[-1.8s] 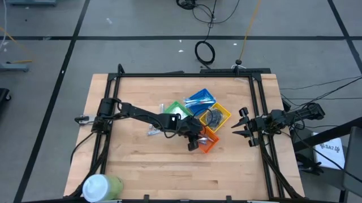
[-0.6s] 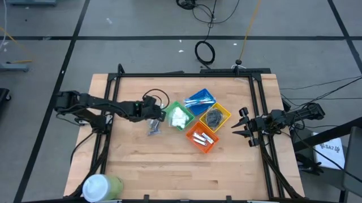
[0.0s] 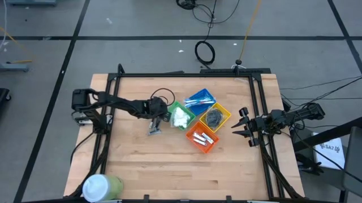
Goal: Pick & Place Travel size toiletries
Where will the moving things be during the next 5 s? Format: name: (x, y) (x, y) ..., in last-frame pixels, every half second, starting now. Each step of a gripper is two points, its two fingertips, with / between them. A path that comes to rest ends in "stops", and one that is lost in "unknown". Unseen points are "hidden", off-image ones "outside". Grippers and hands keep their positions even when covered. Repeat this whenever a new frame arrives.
small white toiletry tube: hidden hidden hidden (160, 112) (177, 111) (194, 129) (200, 136) (199, 136) stops
robot's left gripper: (159, 111)/(164, 113) (153, 108)/(159, 111) (155, 109)/(156, 110) (156, 104)/(157, 105) (176, 111)/(177, 112) (195, 133)/(196, 135) (197, 135)/(198, 137) (197, 131)/(199, 136) (191, 126)/(193, 133) (159, 114)/(164, 119) (146, 118)/(151, 122)

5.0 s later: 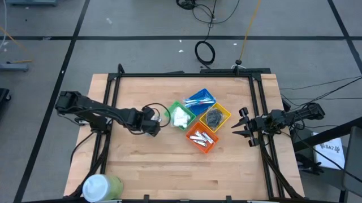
small white toiletry tube: hidden hidden hidden hidden hidden hidden hidden (189, 123) (201, 133) stops
robot's left gripper: (146, 118)/(151, 122) (147, 122)/(152, 125) (149, 123)/(154, 125) (145, 121)/(150, 124) (147, 122)/(148, 123) (153, 117)/(153, 117) (177, 114)/(178, 115) (190, 124)/(190, 125) (200, 134)/(200, 136) (199, 128)/(200, 134) (173, 114)/(178, 121)

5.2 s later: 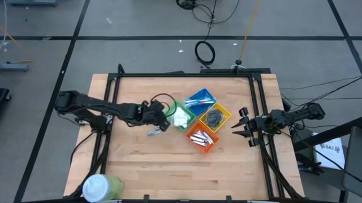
small white toiletry tube: (158, 124) hidden hidden hidden hidden hidden (198, 131) (200, 135) stops
robot's left gripper: (161, 110)/(167, 116) (156, 115)/(162, 119) (157, 116)/(163, 121) (157, 117)/(162, 121) (156, 120)/(157, 121) (175, 118)/(176, 119) (202, 133)/(202, 134) (203, 133)/(203, 136) (200, 131)/(201, 134) (169, 124)/(171, 127) (144, 125)/(148, 130)

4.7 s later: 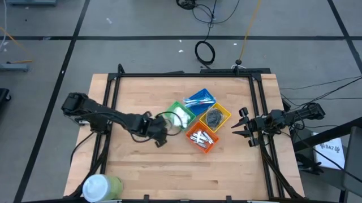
small pale blue toiletry tube: hidden hidden hidden hidden hidden hidden (181, 138) (202, 134) stops
robot's left gripper: (160, 126)/(162, 128) (146, 128)/(150, 135) (148, 133)/(153, 140) (155, 135)/(160, 141) (153, 137)/(158, 142) (154, 141)/(155, 142) (183, 140)/(183, 141) (199, 134)/(199, 136) (200, 133)/(200, 136) (200, 134)/(201, 139) (176, 121)/(179, 129)

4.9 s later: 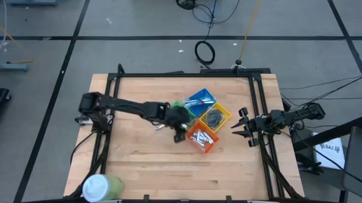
small white toiletry tube: (161, 126) hidden hidden hidden hidden hidden (201, 138) stops
robot's left gripper: (186, 124)/(188, 132) (161, 124)/(164, 131) (156, 123)/(160, 129) (157, 129)/(158, 130) (172, 131)/(173, 132) (195, 132)/(195, 133) (197, 131)/(197, 137) (179, 117)/(178, 131) (146, 112)/(146, 126) (144, 118)/(142, 132) (142, 118)/(141, 132)

